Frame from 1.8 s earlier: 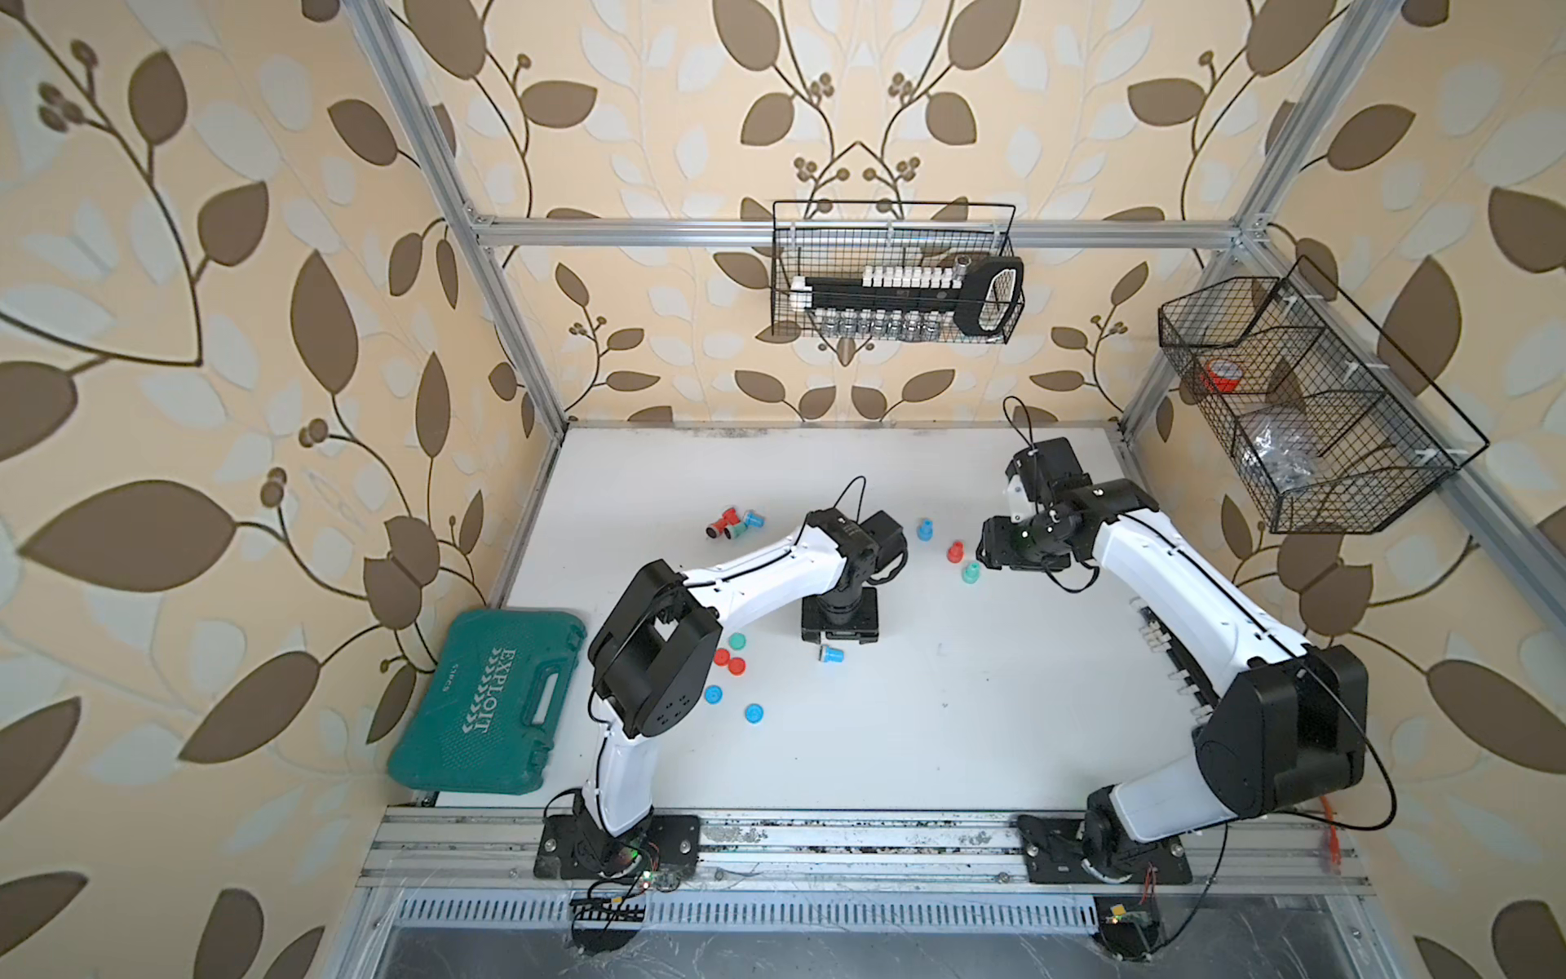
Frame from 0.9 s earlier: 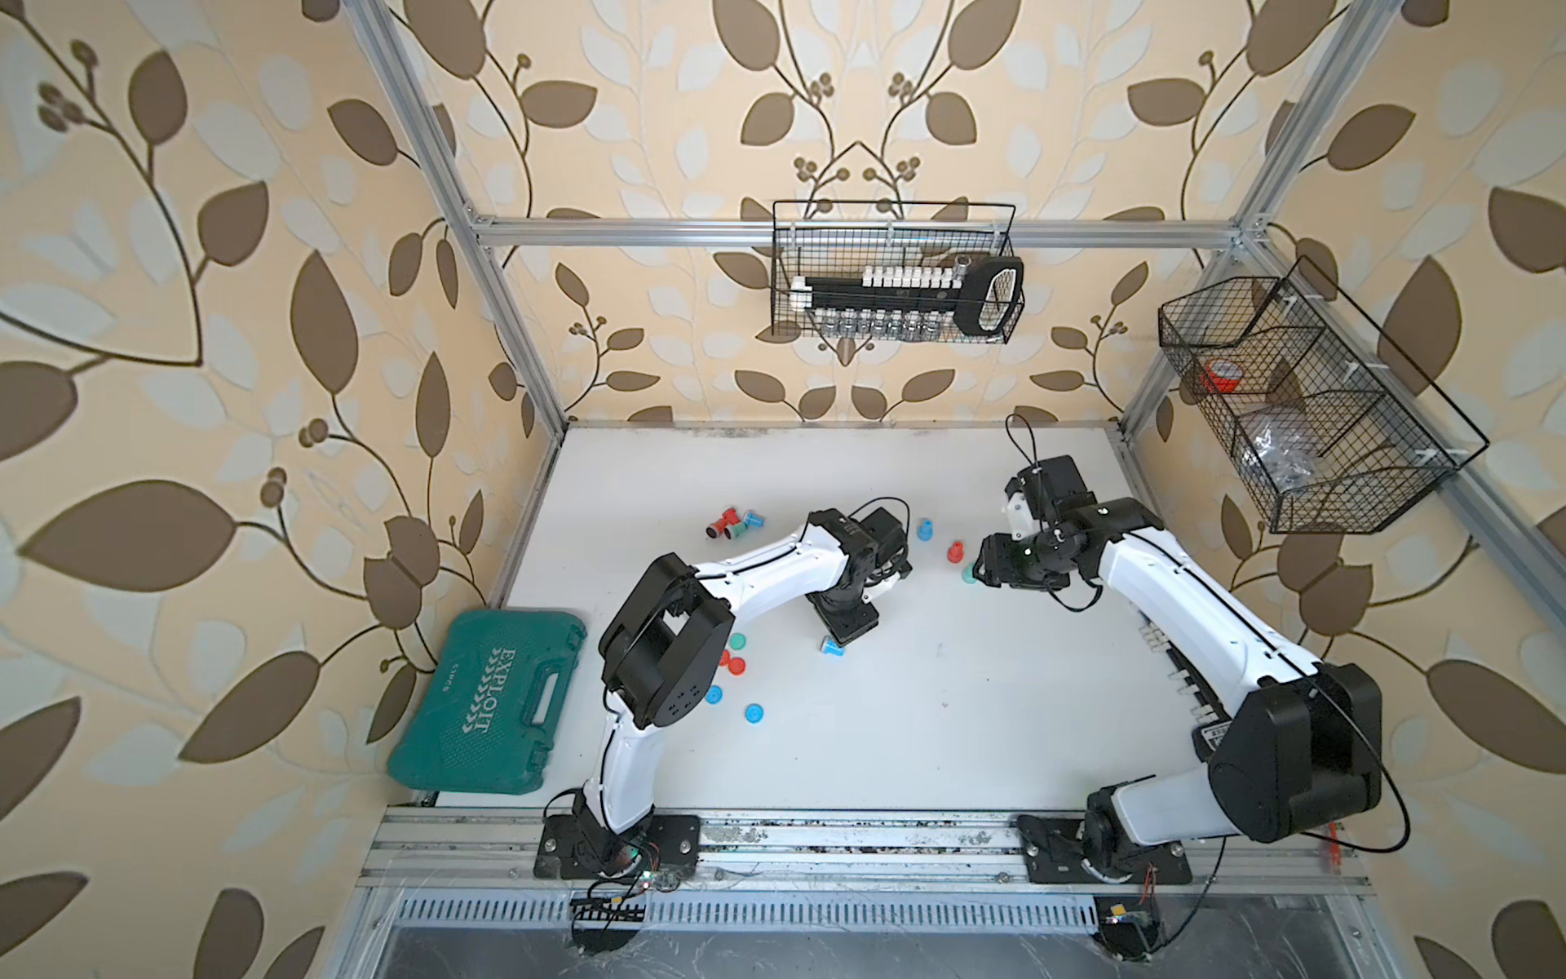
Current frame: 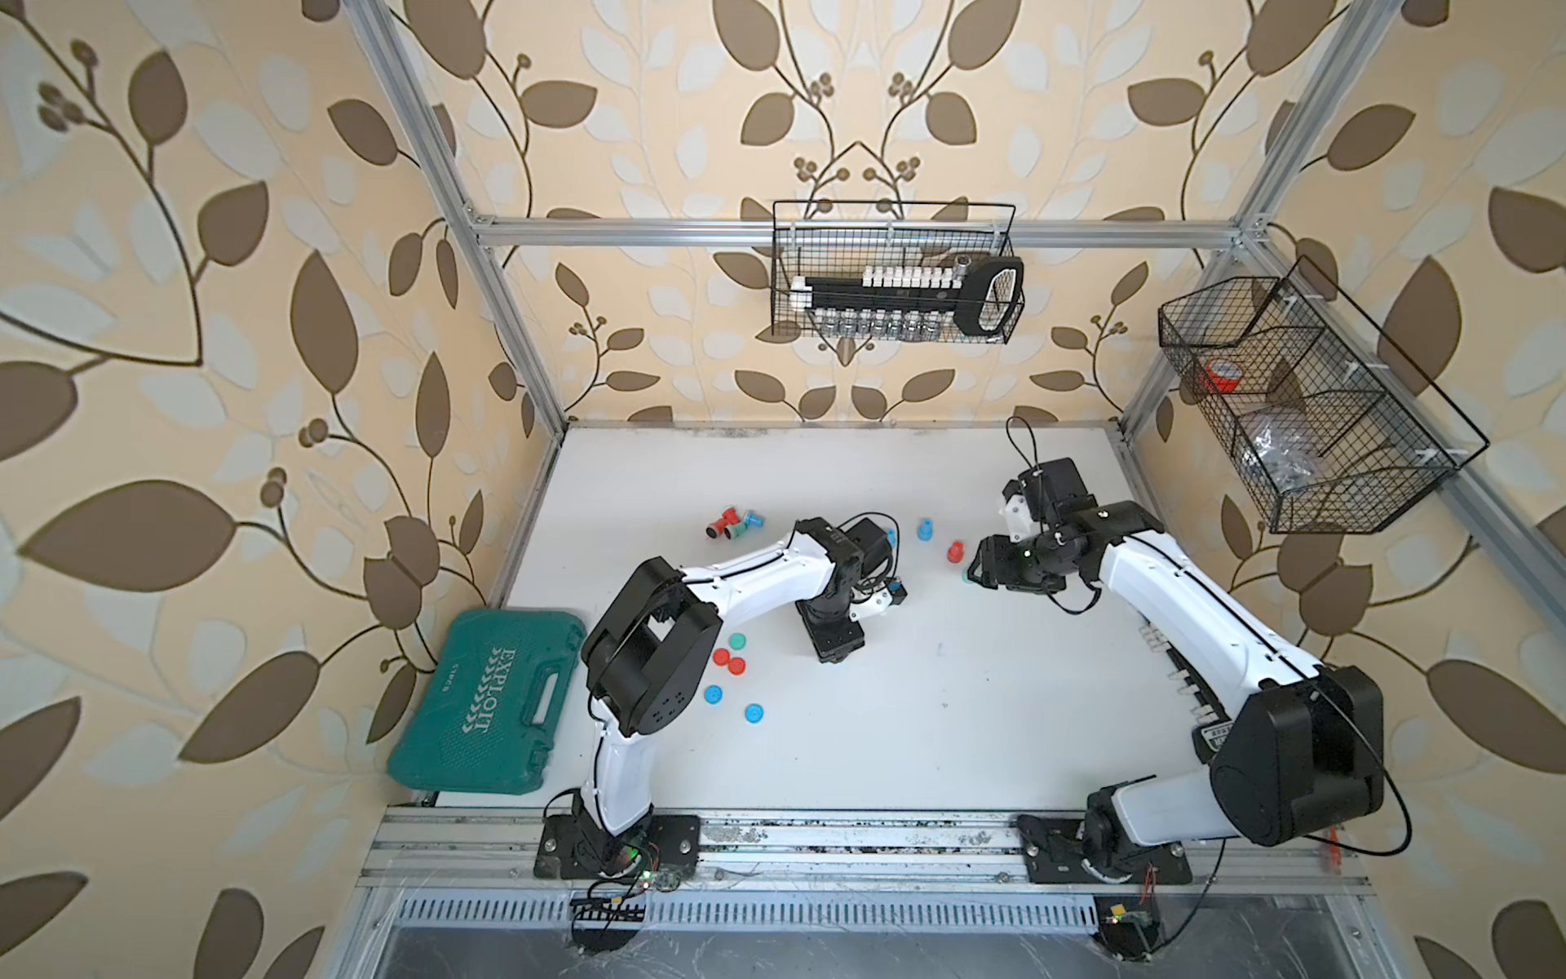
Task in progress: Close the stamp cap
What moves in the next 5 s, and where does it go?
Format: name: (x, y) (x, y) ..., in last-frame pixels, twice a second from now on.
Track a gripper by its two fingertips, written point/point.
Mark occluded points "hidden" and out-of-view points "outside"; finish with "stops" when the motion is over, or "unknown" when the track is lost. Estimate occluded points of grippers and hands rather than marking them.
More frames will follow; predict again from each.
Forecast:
robot's left gripper: (824, 630)/(838, 660) (821, 638)/(834, 667) (823, 644)/(835, 671) (825, 647)/(831, 660) (818, 652)/(825, 664) (829, 616)/(839, 627) (837, 632)/(848, 644) (840, 635)/(851, 647) (841, 637)/(852, 648) (834, 632)/(854, 654) (803, 621)/(829, 645)
robot's right gripper: (972, 575)/(1006, 579) (971, 576)/(1004, 580) (969, 577)/(1002, 581) (968, 577)/(1001, 581) (950, 582)/(980, 588) (900, 626)/(918, 640) (861, 609)/(876, 623) (844, 625)/(855, 634) (844, 630)/(849, 634) (843, 634)/(847, 637) (899, 580)/(904, 582)

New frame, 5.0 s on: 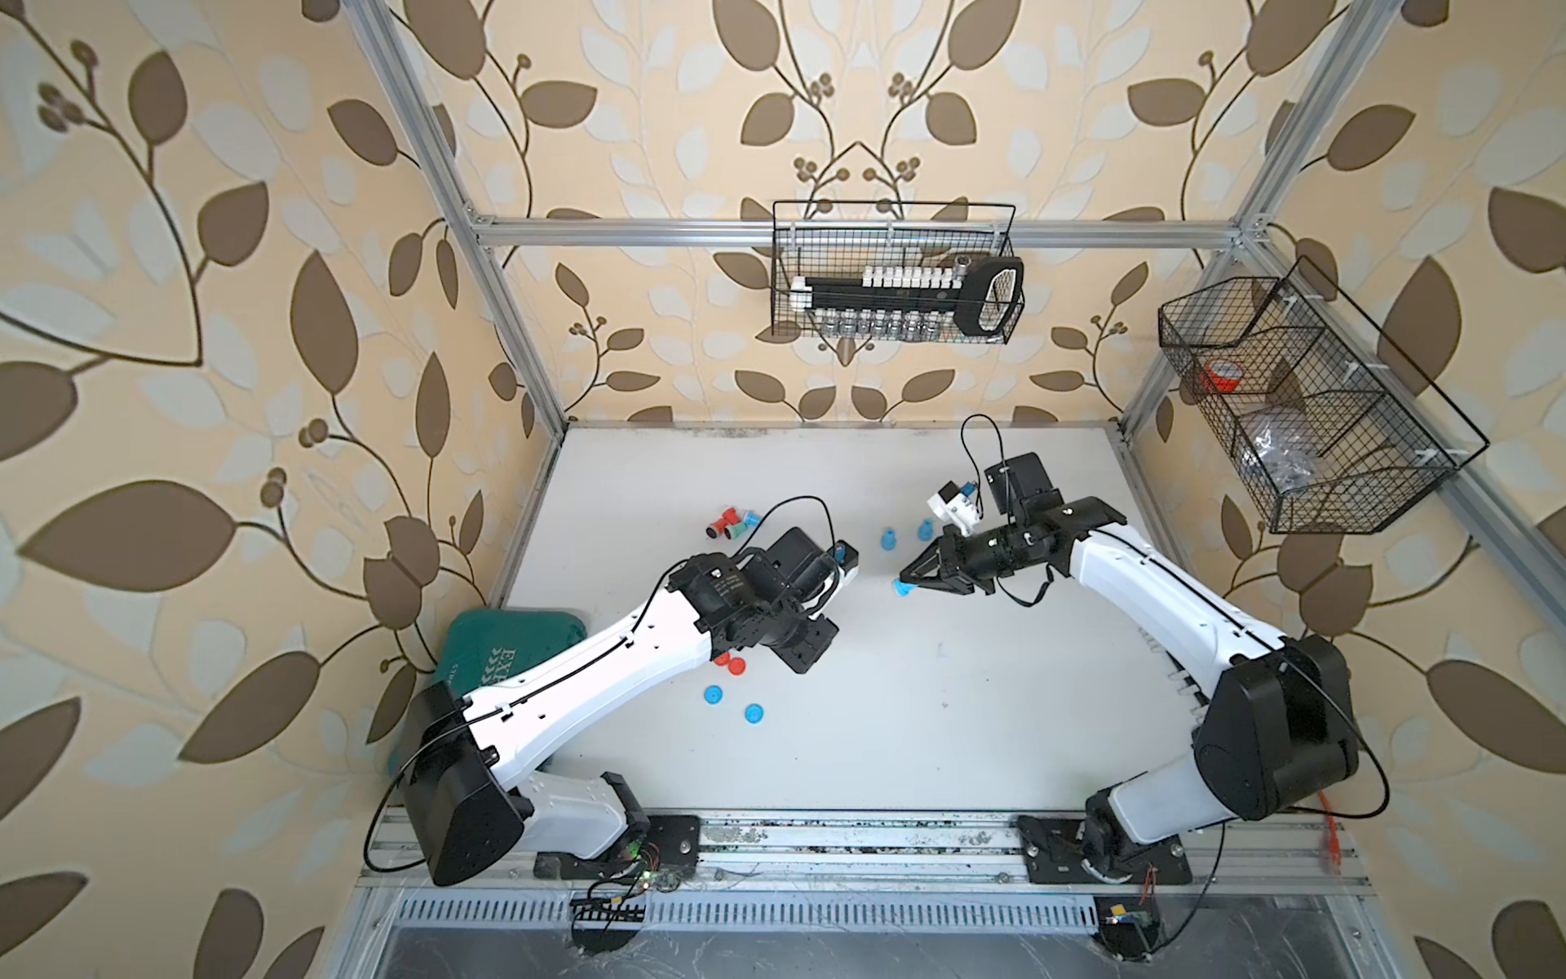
blue stamp: (908, 585) (920, 617) (918, 622) (918, 622) (922, 617) (937, 600) (954, 593) (959, 594) (959, 600) (923, 637) (858, 678)
blue cap: (754, 712) (754, 712) (754, 712) hidden hidden hidden hidden hidden (842, 690) stops
robot's left gripper: (799, 622)/(823, 643) (751, 690)/(768, 693) (761, 716)/(777, 717) (759, 714)/(774, 715) (774, 715)/(789, 717) (872, 699)/(891, 705) (856, 695)/(900, 708) (855, 702)/(899, 712) (863, 679)/(909, 691) (761, 642)/(806, 634) (700, 678)/(743, 656)
robot's right gripper: (904, 579)/(908, 581) (918, 611)/(923, 613) (915, 613)/(920, 615) (915, 615)/(920, 617) (916, 615)/(920, 617) (931, 594)/(936, 596) (955, 584)/(960, 586) (958, 587)/(962, 589) (961, 588)/(966, 590) (921, 637)/(927, 637) (855, 672)/(861, 670)

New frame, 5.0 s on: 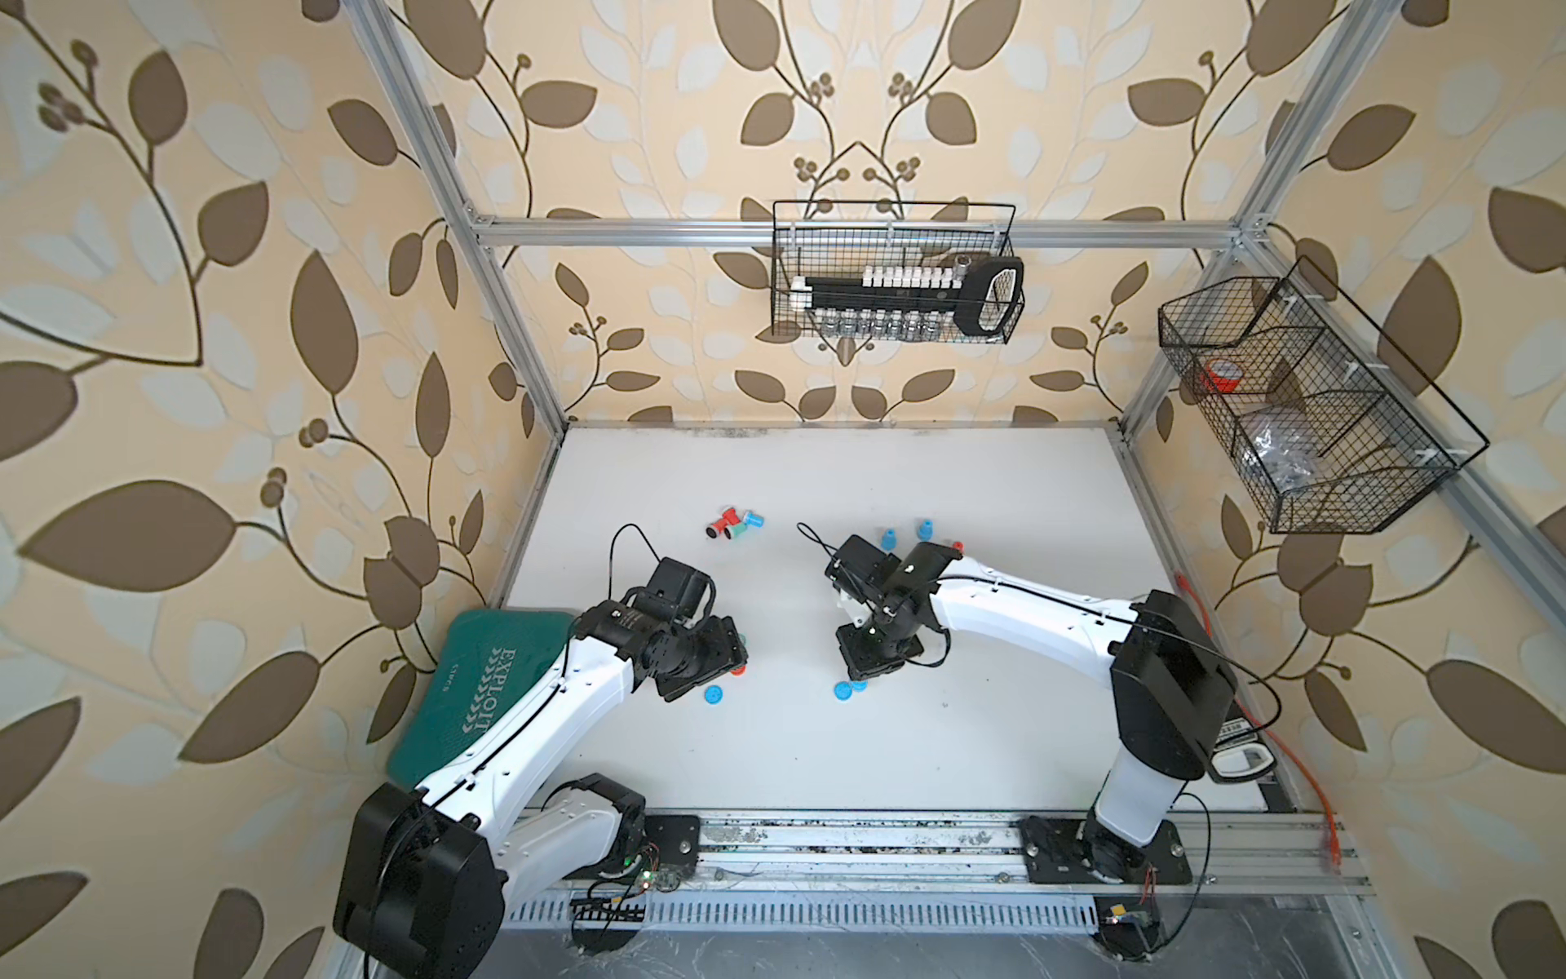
robot's right gripper: (856, 674)/(863, 672) (839, 675)/(845, 673) (836, 678)/(842, 675) (840, 684)/(846, 682) (840, 685)/(846, 683) (841, 684)/(847, 681) (842, 682)/(848, 679) (841, 679)/(847, 677) (845, 676)/(851, 673) (917, 616)/(923, 616) (933, 561)/(939, 561)

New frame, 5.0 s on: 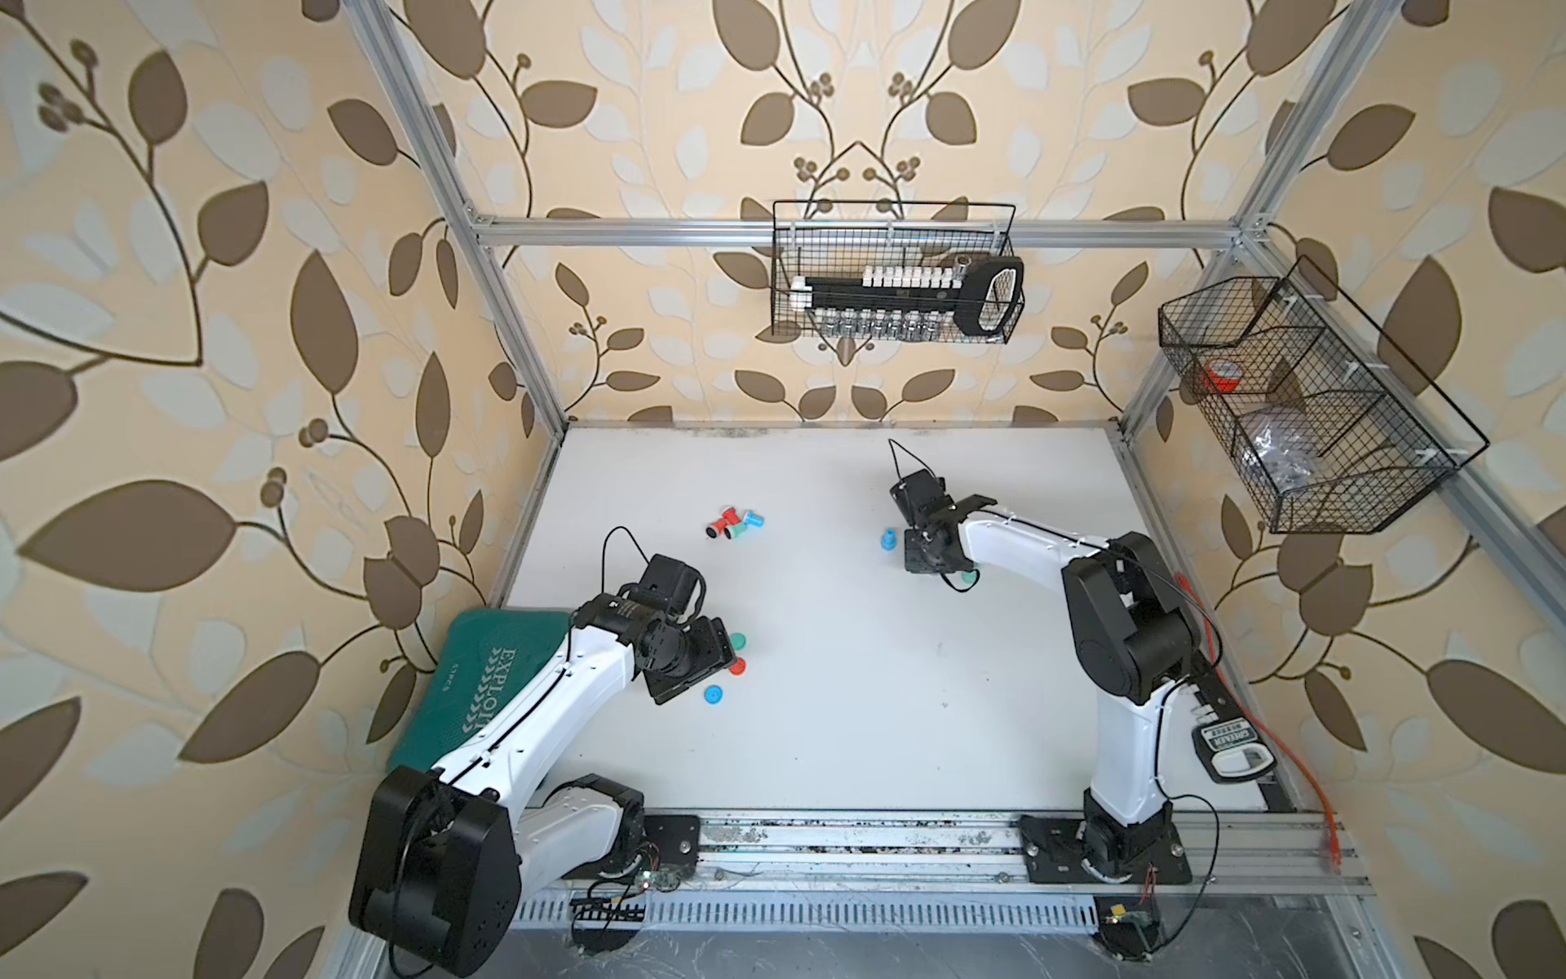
robot's left gripper: (689, 683)/(732, 658) (691, 672)/(734, 648) (692, 658)/(736, 634) (676, 536)/(714, 515) (688, 525)/(720, 516) (691, 521)/(721, 514) (702, 525)/(727, 520) (704, 534)/(724, 530) (706, 534)/(726, 530) (713, 530)/(725, 528) (707, 558)/(719, 556)
robot's right gripper: (932, 559)/(938, 559) (920, 559)/(931, 559) (918, 558)/(940, 556) (934, 481)/(965, 482) (953, 524)/(982, 525) (952, 527)/(981, 529) stops

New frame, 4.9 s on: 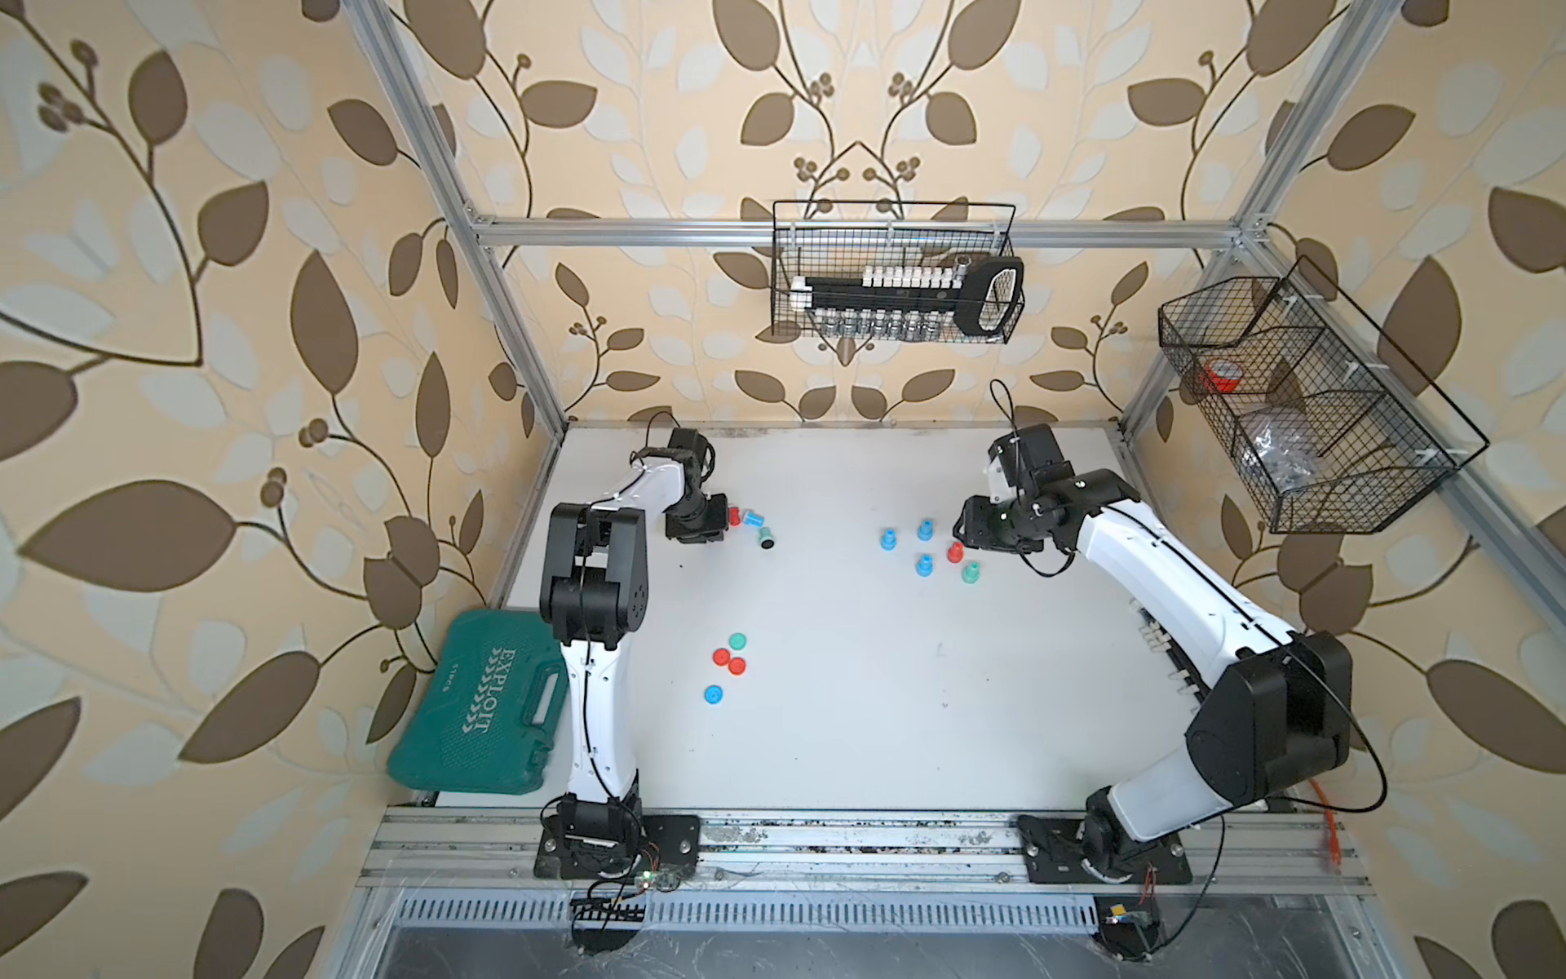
red stamp: hidden hidden (790, 597) (801, 616) (807, 628) (809, 629) hidden (844, 587) (875, 587) (884, 597) (886, 595)
robot's left gripper: (710, 539)/(722, 538) (741, 576)/(755, 575) (780, 613)/(794, 616) (788, 634)/(803, 639) (790, 639)/(805, 643) (792, 635)/(807, 640) (791, 636)/(806, 641) (771, 628)/(813, 640) (736, 677)/(769, 678) stops
robot's right gripper: (959, 532)/(987, 536) (915, 559)/(935, 567) (868, 612)/(885, 624) (827, 609)/(843, 622) (808, 617)/(820, 628) (800, 624)/(808, 631) (800, 626)/(803, 629) (811, 619)/(814, 622) (876, 577)/(880, 578) (882, 592)/(887, 593) (886, 588)/(890, 589)

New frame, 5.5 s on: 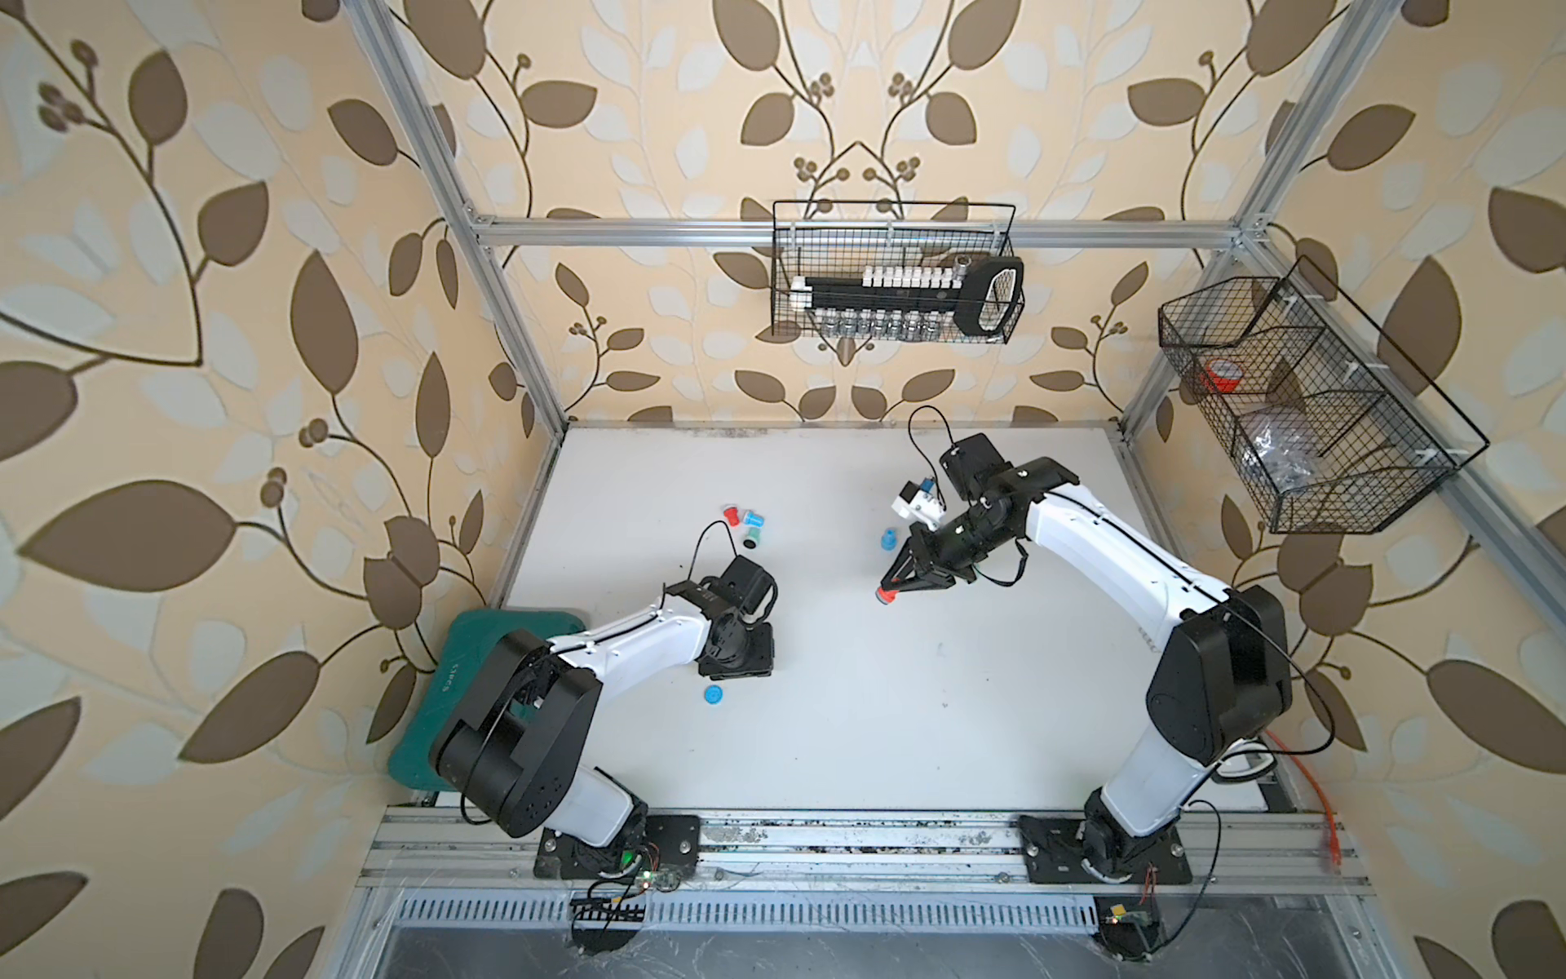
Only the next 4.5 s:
red stamp: (888, 592) (886, 590) (891, 587) (893, 587) (893, 595) (854, 644) (835, 663) stops
robot's left gripper: (740, 667)/(766, 664) (743, 659)/(768, 657) (749, 659)/(772, 657) (826, 671)/(850, 672) (833, 650)/(867, 653) (730, 650)/(761, 643) (711, 662)/(741, 653) stops
robot's right gripper: (887, 586)/(891, 587) (886, 584)/(890, 585) (889, 582)/(893, 583) (890, 581)/(894, 582) (901, 579)/(906, 581) (862, 634)/(868, 633) (840, 666)/(846, 664) (834, 662)/(839, 660) stops

